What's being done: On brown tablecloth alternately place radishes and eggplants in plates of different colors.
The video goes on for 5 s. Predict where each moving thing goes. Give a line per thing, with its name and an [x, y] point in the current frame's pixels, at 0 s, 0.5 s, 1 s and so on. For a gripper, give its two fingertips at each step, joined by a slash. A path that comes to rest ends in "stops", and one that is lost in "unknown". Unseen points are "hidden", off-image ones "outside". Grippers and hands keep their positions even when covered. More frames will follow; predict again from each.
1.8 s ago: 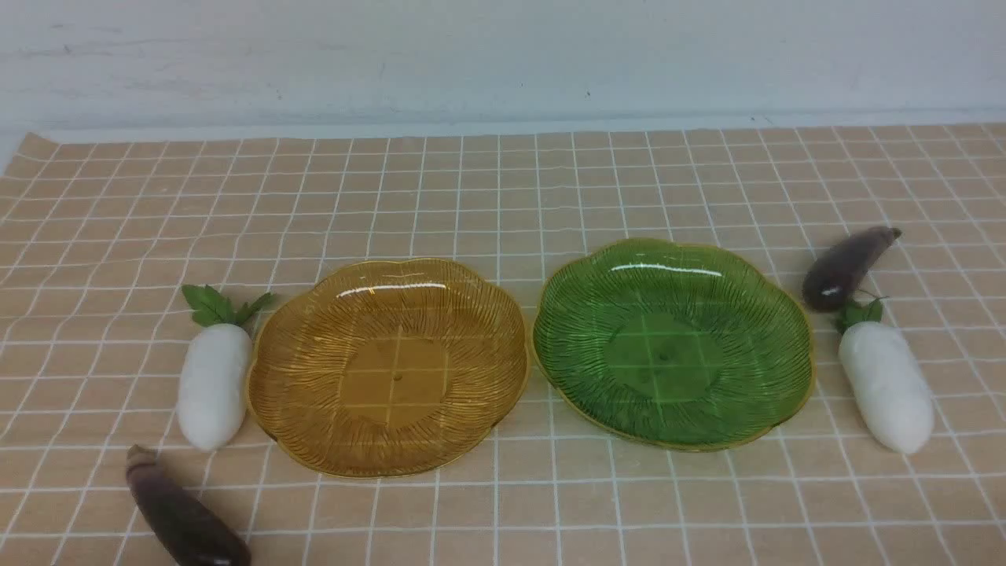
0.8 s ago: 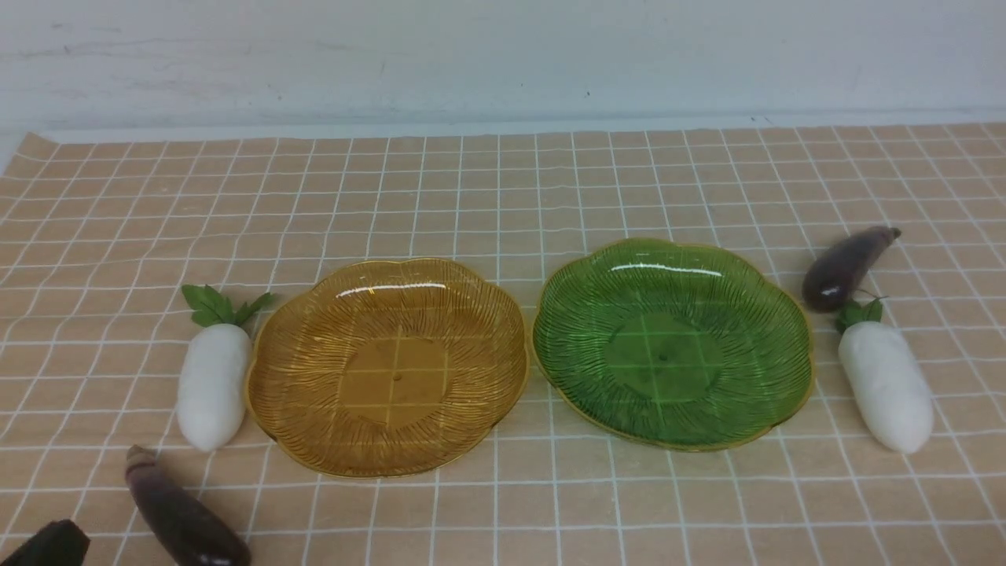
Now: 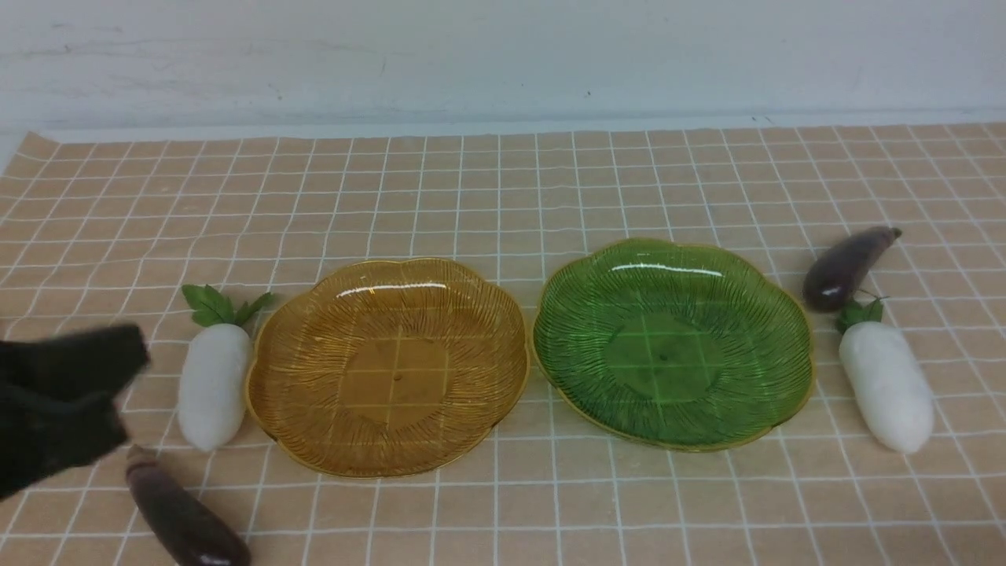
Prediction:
dark eggplant with brownish stem: [186, 513] [186, 513] [180, 512] [167, 510] [157, 432] [258, 344] [360, 351] [345, 355] [390, 379] [385, 377] [368, 370]
purple eggplant with green stem: [847, 266] [847, 266] [847, 266] [847, 266] [847, 266] [847, 266] [847, 266] [849, 264] [871, 189] [674, 236] [462, 315]
robot's left gripper: [187, 412]/[187, 412] [105, 482]/[105, 482] [150, 529]/[215, 481] [141, 482]/[172, 465] [329, 300]/[359, 302] [349, 318]/[406, 330] [339, 299]/[363, 304] [169, 242]/[169, 242] [153, 315]/[154, 315] [153, 309]/[156, 309] [161, 341]/[233, 323]
robot's right gripper: outside outside [978, 412]/[978, 412] [975, 406]/[975, 406] outside [846, 219]/[883, 223] [807, 271]/[868, 287] [721, 111]/[764, 124] [417, 294]/[462, 297] [416, 300]/[482, 304] [636, 55]/[689, 43]

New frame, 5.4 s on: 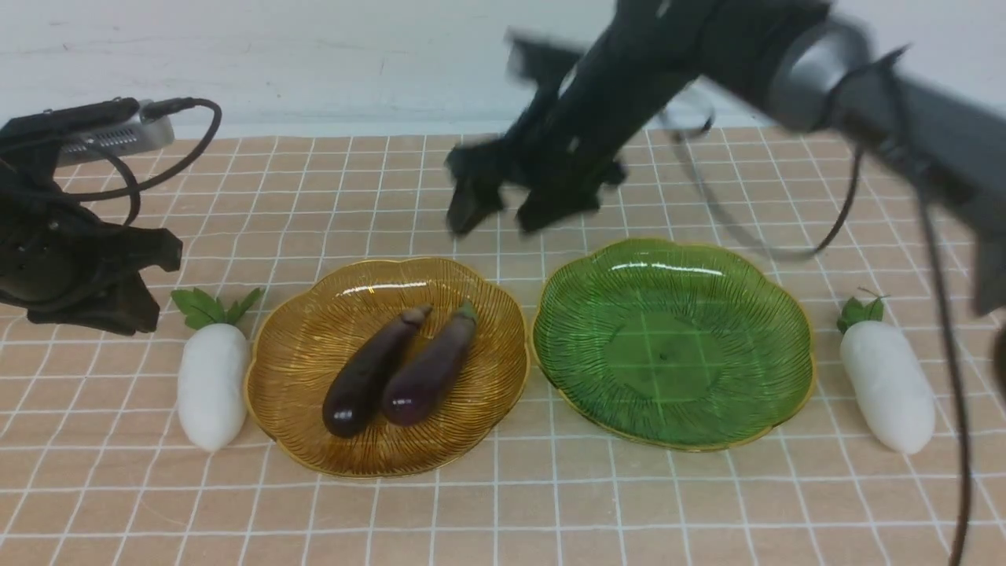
purple eggplant with green stem: [431, 368] [446, 378] [456, 384] stops
white radish with large leaves: [212, 374] [204, 377] [201, 323] [373, 253] [635, 299] [647, 339] stops
white radish with small leaves: [883, 377] [883, 377] [883, 377] [883, 377] [883, 377] [866, 365] [823, 335] [773, 311] [716, 345] stops
robot's left gripper: [192, 376]/[248, 359] [238, 215]/[282, 204] [664, 275]/[709, 280] [644, 287]/[708, 298] [613, 259]/[651, 263] [485, 94]/[485, 94] [347, 170]/[347, 170] [202, 432]/[202, 432] [48, 526]/[48, 526] [42, 476]/[42, 476] [43, 475]/[43, 475]
robot's right gripper: [705, 44]/[761, 26] [894, 69]/[955, 59] [919, 321]/[979, 322] [861, 367]/[943, 368] [856, 391]/[920, 392] [763, 248]/[825, 257] [732, 290]/[808, 303] [804, 235]/[865, 233] outside outside outside

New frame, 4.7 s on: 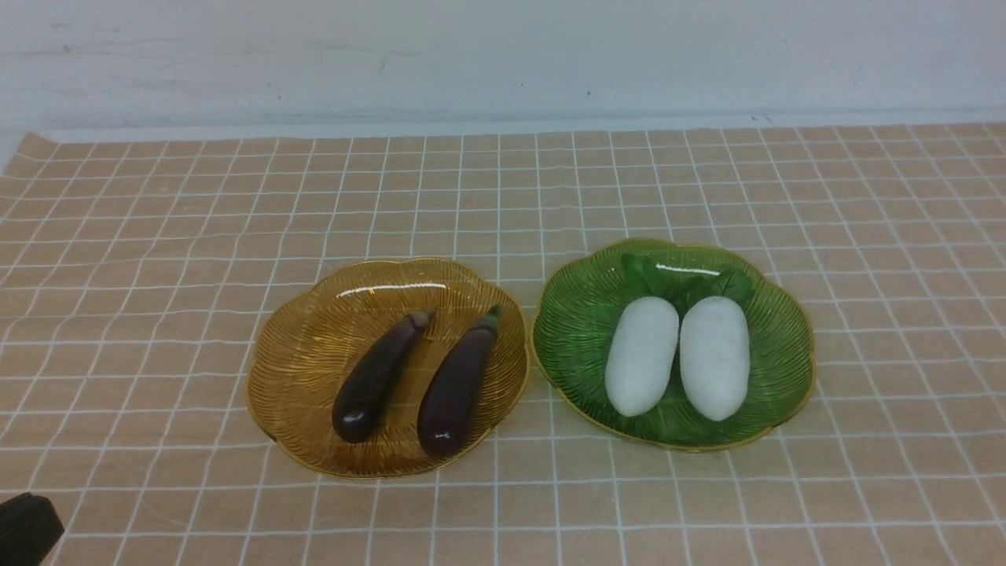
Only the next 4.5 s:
robot's left gripper: [43, 475]/[43, 475] [43, 475]/[43, 475] [44, 497]/[44, 497] outside stops

